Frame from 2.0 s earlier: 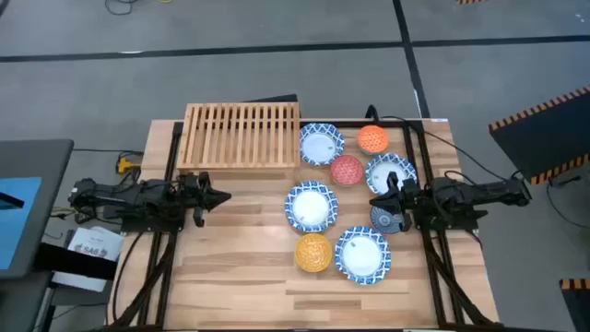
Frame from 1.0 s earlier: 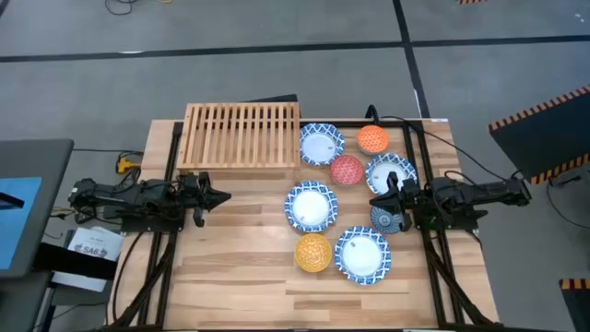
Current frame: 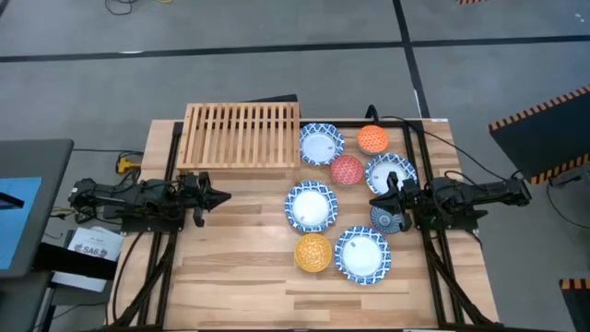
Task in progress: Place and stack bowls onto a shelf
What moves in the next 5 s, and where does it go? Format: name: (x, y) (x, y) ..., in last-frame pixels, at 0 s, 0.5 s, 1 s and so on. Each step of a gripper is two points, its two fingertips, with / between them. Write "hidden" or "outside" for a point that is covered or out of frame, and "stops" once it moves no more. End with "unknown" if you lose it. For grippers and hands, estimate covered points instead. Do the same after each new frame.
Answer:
robot's left gripper: (231, 197)/(231, 197) (231, 197)/(231, 197) (219, 177)/(219, 177) (242, 165)/(242, 171) (262, 163)/(264, 169) stops
robot's right gripper: (369, 203)/(369, 201) (369, 203)/(369, 201) (369, 203)/(369, 201) (369, 203)/(369, 201) (401, 170)/(400, 169) (360, 157)/(361, 155) (360, 171)/(371, 170) (354, 182)/(365, 181) (355, 180)/(364, 181) (356, 180)/(362, 181) (354, 182)/(360, 183)

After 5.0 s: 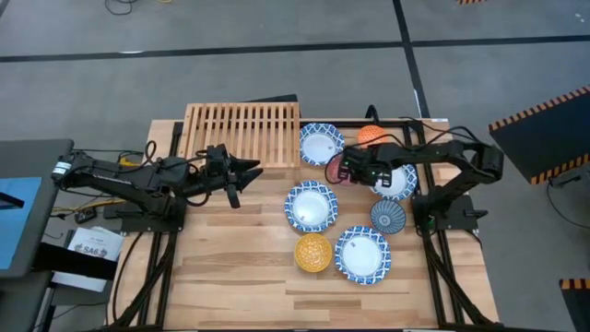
red patterned bowl: (344, 171) (338, 164) (331, 157) (324, 152) (315, 156) (305, 161) (299, 164) (296, 166) (294, 162) (292, 159) (283, 155)
robot's left gripper: (261, 162)/(263, 169) (261, 162)/(263, 168) (260, 156)/(262, 162) (261, 148)/(266, 151) (276, 158)/(282, 160) (281, 159)/(287, 160) (281, 160)/(287, 162) (280, 159)/(282, 160) (281, 156)/(281, 156) (279, 152)/(279, 152) (275, 148)/(275, 148)
robot's right gripper: (354, 182)/(360, 183) (357, 178)/(358, 178) (350, 158)/(351, 158) (331, 150)/(332, 150) (319, 155)/(320, 154) (314, 155)/(315, 155) (311, 157)/(313, 156) (308, 158)/(312, 156) (305, 153)/(314, 151) (310, 147)/(319, 144) (314, 147)/(324, 143)

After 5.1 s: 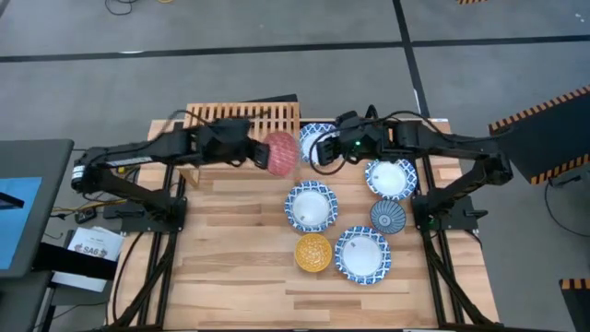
red patterned bowl: (280, 154) (220, 129) (209, 129) stops
robot's left gripper: (266, 142)/(266, 142) (204, 124)/(204, 124) (194, 128)/(194, 128) (193, 127)/(193, 127) (192, 129)/(192, 129) (195, 130)/(195, 130) (193, 129)/(195, 128) (191, 126)/(199, 125) (185, 106)/(193, 105) (228, 134)/(229, 138) (233, 147)/(233, 155)
robot's right gripper: (317, 146)/(327, 141) (324, 145)/(334, 141) (322, 149)/(332, 145) (321, 153)/(331, 148) (321, 154)/(331, 149) (322, 154)/(331, 149) (322, 154)/(332, 149) (322, 154)/(332, 149) (325, 151)/(334, 145) (338, 158)/(347, 150) (345, 168)/(354, 161)

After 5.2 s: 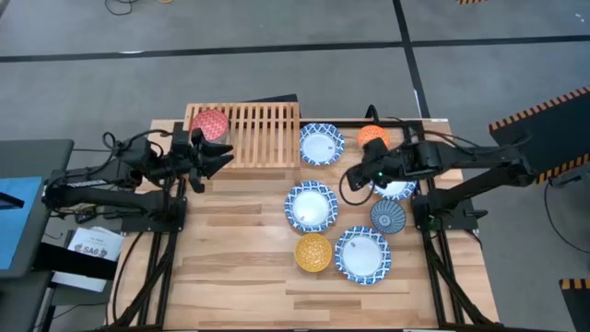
robot's right gripper: (351, 172)/(360, 168) (338, 161)/(348, 163) (332, 158)/(341, 161) (326, 157)/(335, 161) (330, 150)/(338, 154) (331, 148)/(339, 153) (332, 146)/(340, 151) (335, 146)/(339, 148) (334, 147)/(340, 152) (332, 151)/(337, 154) (333, 152)/(336, 153)

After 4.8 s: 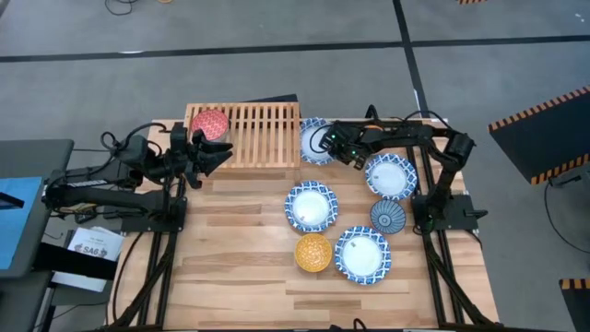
blue and white dish: (317, 141) (324, 129) (337, 99) (297, 108) (270, 126) (262, 127) stops
robot's left gripper: (232, 145)/(232, 152) (232, 145)/(232, 152) (233, 146)/(232, 152) (233, 145)/(232, 152) (234, 147)/(233, 153) (234, 148)/(234, 154) (234, 148)/(234, 155) (234, 148)/(234, 155) (234, 148)/(234, 155) (236, 148)/(238, 155) (242, 153)/(244, 161)
robot's right gripper: (330, 154)/(335, 157) (337, 135)/(337, 135) (359, 109)/(359, 109) (319, 113)/(319, 113) (289, 128)/(291, 128) (283, 130)/(285, 130) (280, 128)/(285, 129) (294, 125)/(303, 124) (345, 160)/(354, 154) (337, 184)/(339, 175) (335, 172)/(337, 161)

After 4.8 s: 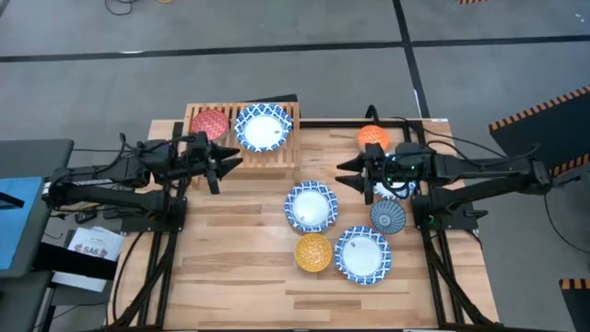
orange patterned bowl: (372, 140) (372, 140) hidden (372, 140) (372, 140) hidden (332, 173) (310, 211) (298, 233) (298, 234) (294, 229)
robot's left gripper: (240, 150)/(243, 158) (244, 160)/(245, 169) (243, 159)/(245, 168) (243, 156)/(245, 164) (242, 155)/(245, 164) (242, 155)/(244, 163) (256, 172)/(256, 181) (275, 216)/(279, 219) (278, 231)/(284, 234) (274, 224)/(281, 227) (275, 224)/(282, 226)
robot's right gripper: (335, 178)/(336, 167) (333, 161)/(338, 152) (355, 164)/(364, 158) (360, 155)/(369, 149) (361, 160)/(368, 153) (359, 153)/(360, 152) (334, 199)/(333, 198) (318, 231)/(317, 230) (309, 249)/(308, 248) (307, 249)/(307, 248) (302, 243)/(301, 241)

